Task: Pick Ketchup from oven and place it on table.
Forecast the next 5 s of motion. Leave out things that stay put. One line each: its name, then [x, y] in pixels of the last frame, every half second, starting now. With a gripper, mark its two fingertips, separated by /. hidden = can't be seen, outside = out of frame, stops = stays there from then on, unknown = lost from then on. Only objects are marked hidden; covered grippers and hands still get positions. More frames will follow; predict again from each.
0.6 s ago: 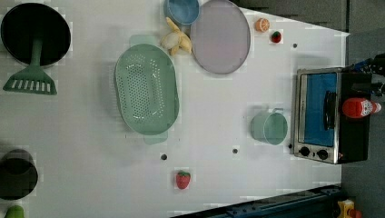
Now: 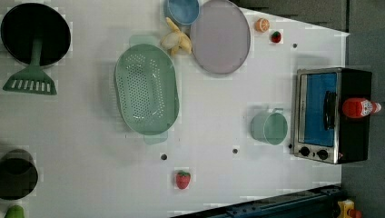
red ketchup bottle: [360, 108] [360, 108] [360, 108] [360, 108] [361, 109] [364, 107] [370, 106] [377, 105] hidden [340, 86] [295, 102]
black robot gripper: outside outside outside outside [363, 93]/[362, 120] [360, 96]/[359, 119] [366, 96]/[366, 117] [372, 95]/[372, 116] outside [319, 81]/[333, 98] [278, 99]/[291, 113]

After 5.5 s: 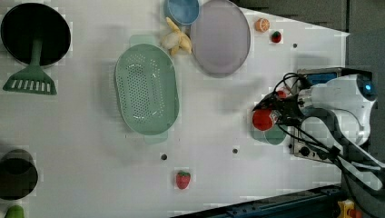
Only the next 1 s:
red ketchup bottle: [268, 113] [256, 113] [252, 114]
black robot gripper: [252, 110]/[266, 122] [249, 108]/[265, 122] [277, 96]/[294, 114]

